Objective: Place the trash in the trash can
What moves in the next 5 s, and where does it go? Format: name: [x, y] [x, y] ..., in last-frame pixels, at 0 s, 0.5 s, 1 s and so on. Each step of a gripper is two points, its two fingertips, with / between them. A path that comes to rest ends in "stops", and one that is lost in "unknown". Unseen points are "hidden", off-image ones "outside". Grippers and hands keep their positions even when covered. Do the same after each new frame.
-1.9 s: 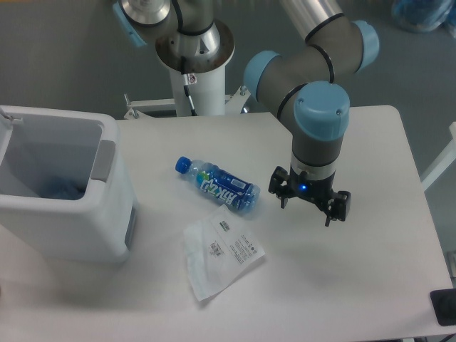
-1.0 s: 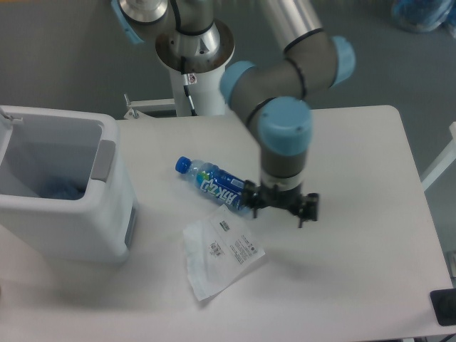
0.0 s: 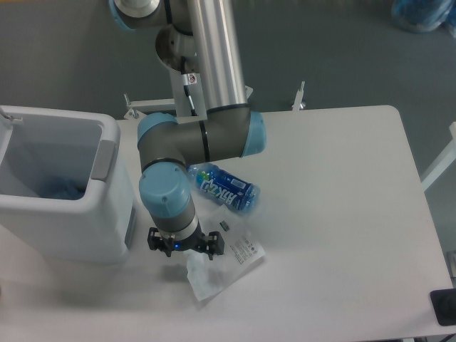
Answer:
white plastic bag: [221, 252] [221, 252] [214, 259] [203, 269] [159, 257] [112, 219] [75, 180] [51, 144] [46, 147] [45, 151] [42, 170]
gripper: [209, 257]/[169, 254] [209, 258]/[172, 256] [193, 256]/[193, 256] [192, 257]/[192, 257] [144, 233]/[144, 233] [105, 185]/[105, 185] [61, 131]/[61, 131] [43, 100]/[43, 100] [48, 119]/[47, 119] [67, 146]/[43, 124] [82, 150]/[43, 118]

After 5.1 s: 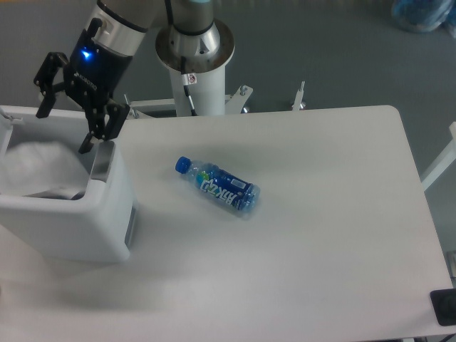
white plastic bag: [41, 173] [51, 182] [56, 187] stops
blue plastic bottle: [219, 185] [219, 185] [219, 185] [219, 185] [219, 185] [219, 185] [219, 185] [219, 185] [219, 185] [222, 188] [244, 202]
gripper: [82, 149]/[42, 115] [105, 143]/[60, 111] [217, 148]/[168, 127] [250, 179]/[212, 157] [244, 191]/[222, 164] [219, 188]/[209, 157] [200, 188]/[199, 156] [201, 189]/[202, 157] [205, 195]/[206, 164] [209, 199]/[207, 177] [230, 213]/[222, 191]

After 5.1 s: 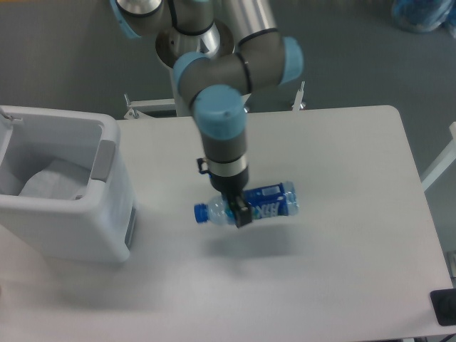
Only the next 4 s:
blue plastic bottle: [249, 205] [261, 229] [230, 217] [124, 157] [53, 130] [33, 146] [50, 181] [59, 186] [61, 187]
gripper: [241, 221]/[230, 199] [264, 251]/[235, 237] [241, 240]/[203, 224] [136, 179]/[95, 154] [44, 140]/[9, 110] outside [5, 158]/outside [66, 156]/[25, 115] [246, 169]/[194, 145]

